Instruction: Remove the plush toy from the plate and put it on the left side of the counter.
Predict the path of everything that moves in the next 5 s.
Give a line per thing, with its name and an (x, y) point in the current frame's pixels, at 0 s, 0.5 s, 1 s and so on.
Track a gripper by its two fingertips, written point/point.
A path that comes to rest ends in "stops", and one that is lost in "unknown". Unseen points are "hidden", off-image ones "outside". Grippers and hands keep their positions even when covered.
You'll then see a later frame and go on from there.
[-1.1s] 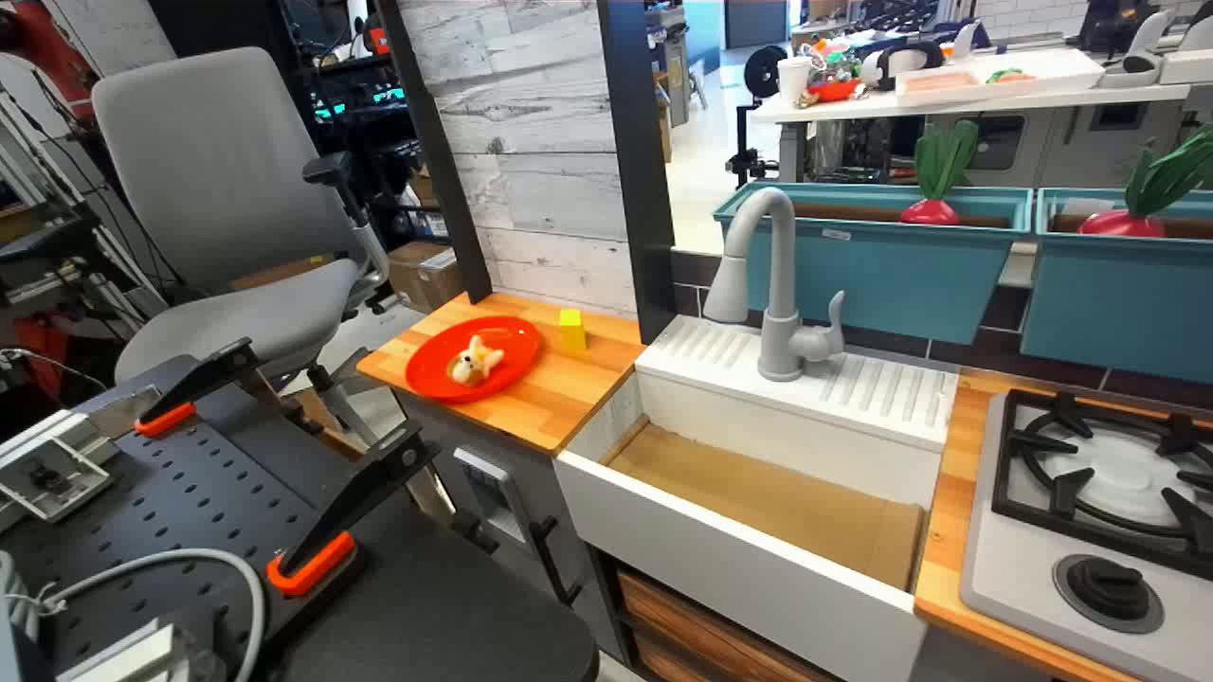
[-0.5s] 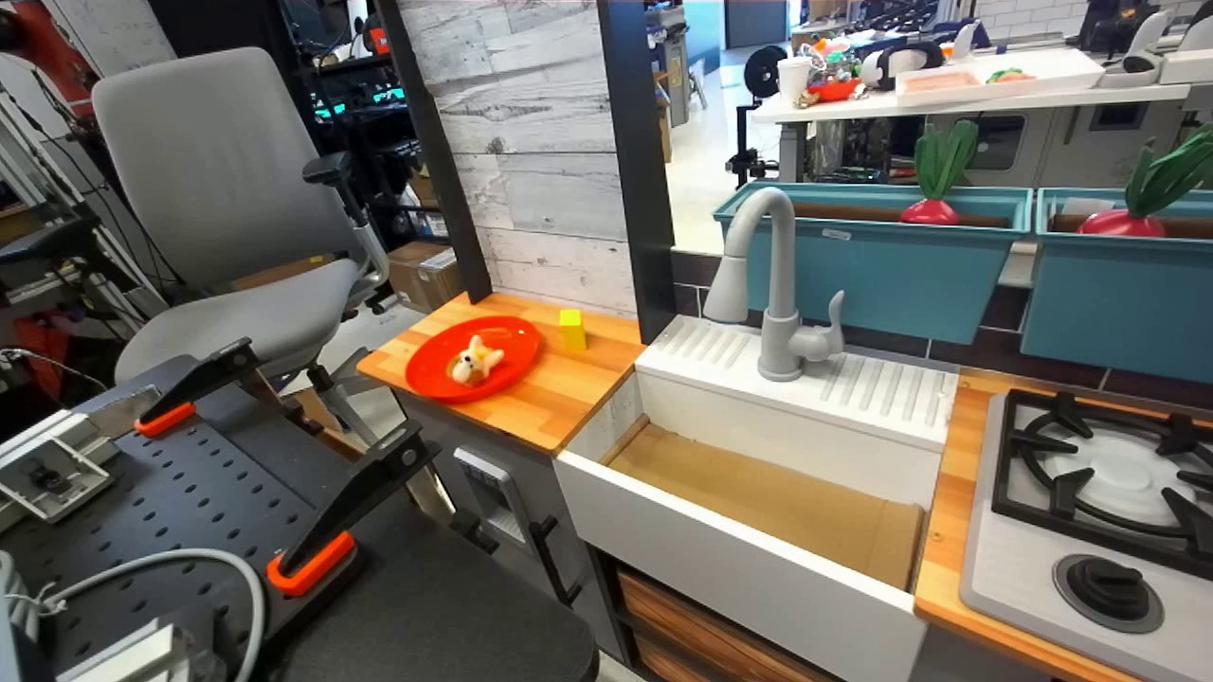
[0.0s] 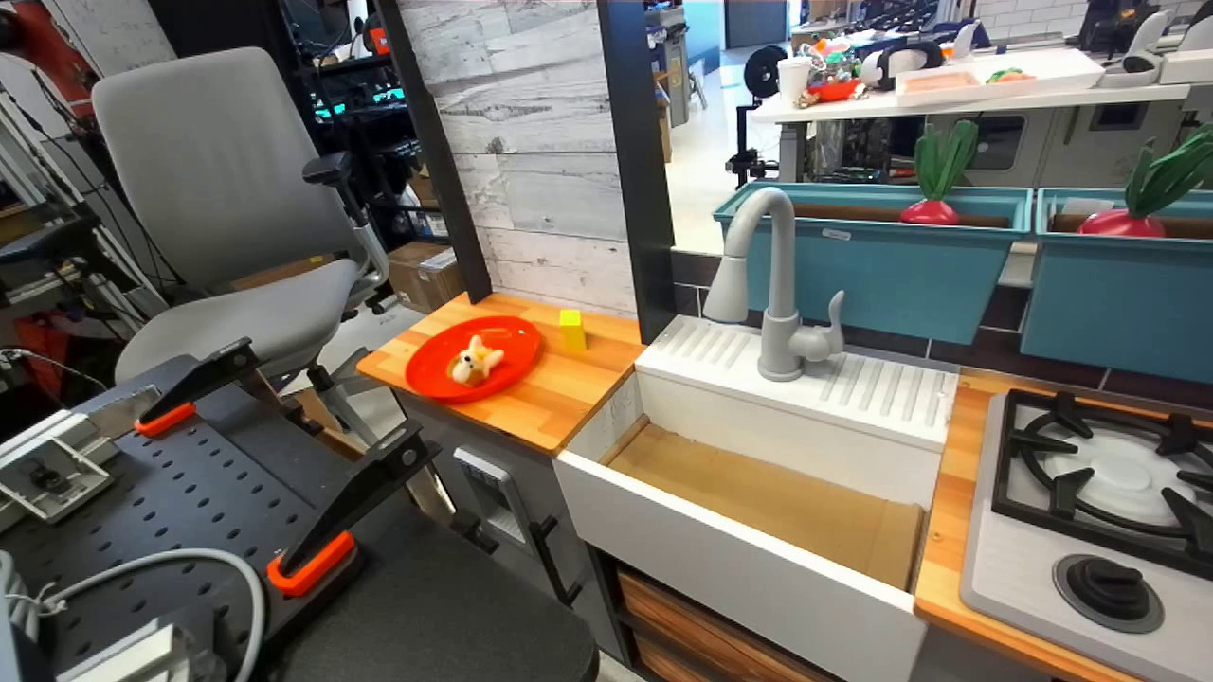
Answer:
gripper: outside outside outside outside (312, 31)/(277, 24) (414, 227)/(386, 196) (442, 260)/(415, 228) (445, 315)/(419, 285) (470, 362)/(443, 332) (495, 377)/(469, 351) (501, 376)/(488, 364)

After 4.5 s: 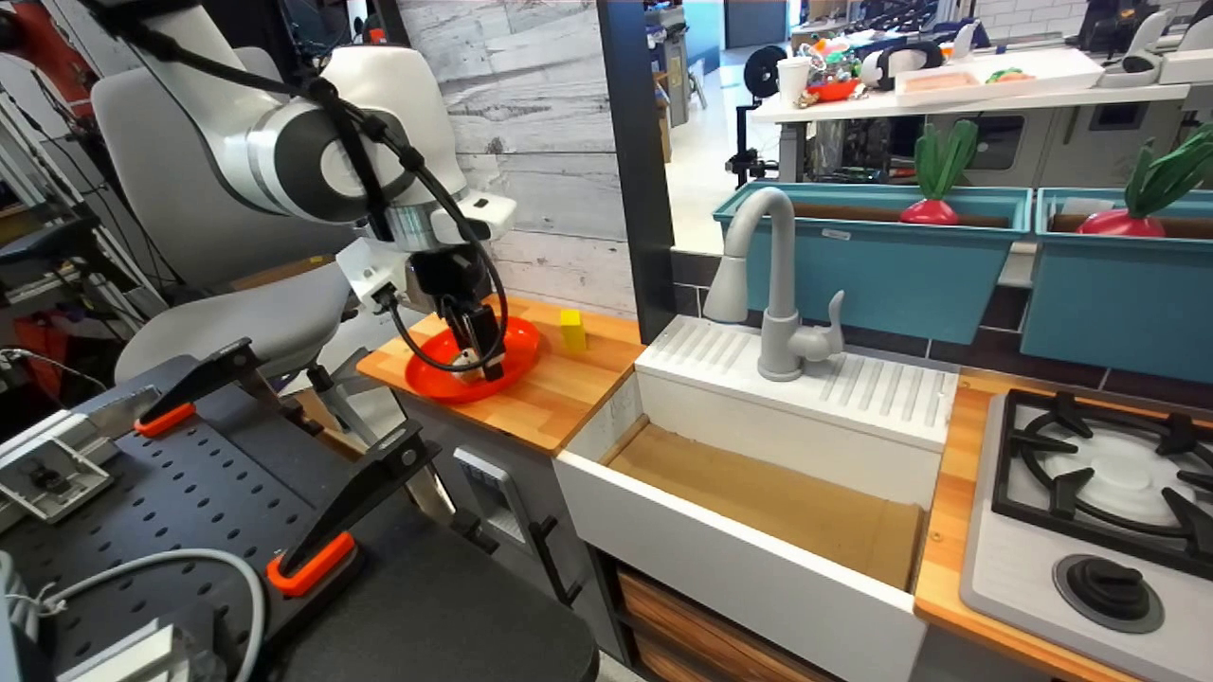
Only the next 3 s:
small tan and white plush toy: (476, 360) (471, 354) (466, 348) (464, 342) (510, 351) (538, 359) (538, 375)
gripper: (494, 376)/(468, 350) (500, 376)/(487, 364) (497, 366)/(492, 362) (479, 349)/(475, 345) (531, 359)/(528, 352) (559, 370)/(555, 363) (556, 390)/(552, 383)

